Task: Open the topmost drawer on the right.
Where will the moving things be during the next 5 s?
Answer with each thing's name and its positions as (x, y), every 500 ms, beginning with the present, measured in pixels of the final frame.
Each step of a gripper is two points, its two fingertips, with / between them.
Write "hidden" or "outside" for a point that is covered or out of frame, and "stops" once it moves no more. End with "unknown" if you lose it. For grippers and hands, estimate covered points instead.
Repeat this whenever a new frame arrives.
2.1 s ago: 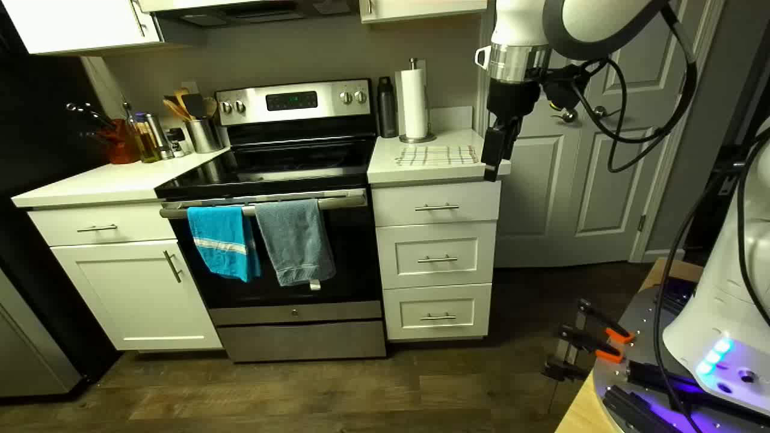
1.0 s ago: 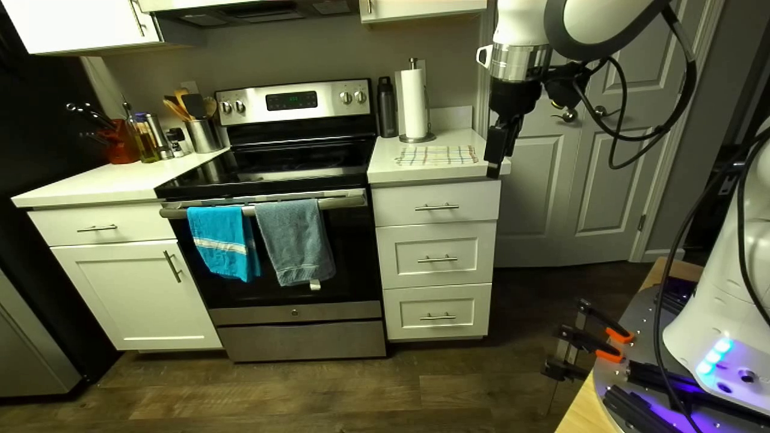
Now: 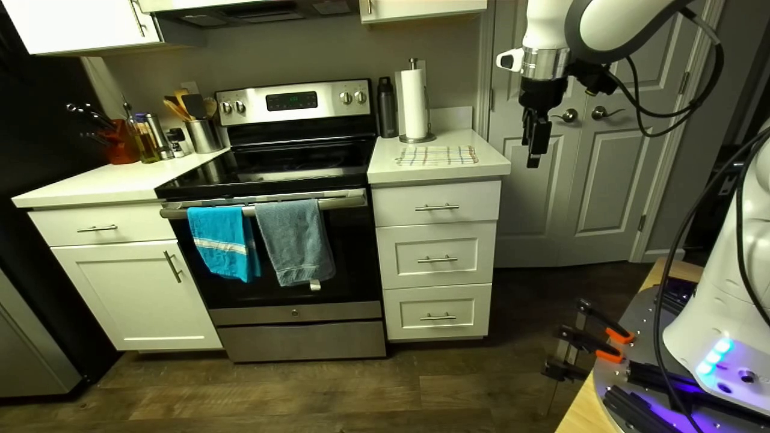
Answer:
gripper: (527, 145)/(532, 166) (528, 145)/(532, 166) (525, 120)/(530, 138) (510, 128)/(519, 145) (501, 143)/(512, 158) (501, 154)/(514, 168) (501, 154)/(513, 168) (491, 149)/(503, 163) (469, 159)/(480, 172) (471, 172)/(482, 185) (469, 189)/(482, 202)

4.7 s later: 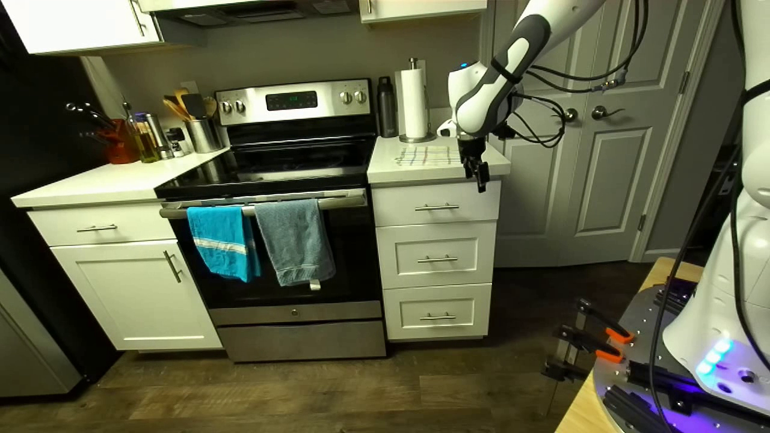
gripper: (471, 178)/(482, 191) (469, 193)/(483, 205) (465, 198)/(483, 210) (463, 198)/(482, 210) (461, 191)/(478, 204) (459, 193)/(471, 209) (457, 200)/(468, 217) stops

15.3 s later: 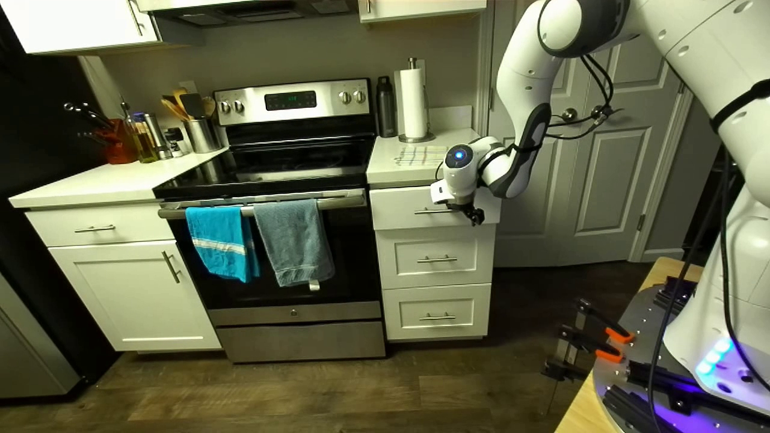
white drawer with metal handle: (437, 207) (438, 210) (439, 213) (439, 213) (439, 212) (439, 213) (439, 216) (441, 224) stops
gripper: (453, 211)/(474, 224) (453, 212)/(474, 224) (456, 224)/(481, 234) (457, 223)/(482, 234) (457, 223)/(482, 233) (457, 220)/(475, 238) (458, 229)/(466, 252) (461, 244)/(471, 270) (464, 251)/(475, 280) stops

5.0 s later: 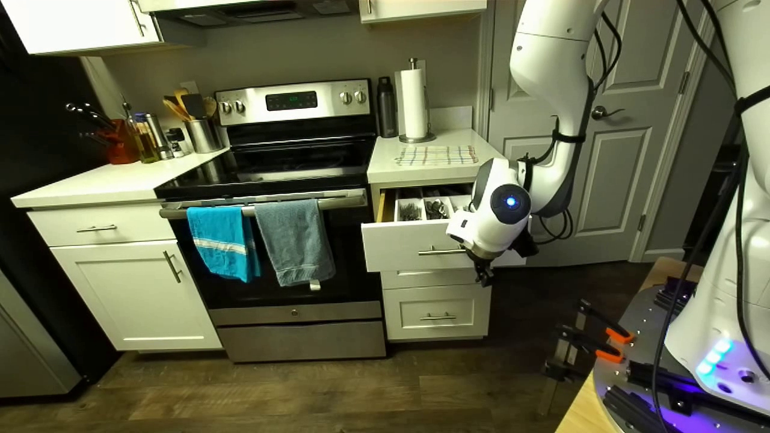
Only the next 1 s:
gripper: (465, 249)/(477, 278) (464, 243)/(476, 272) (459, 219)/(470, 251)

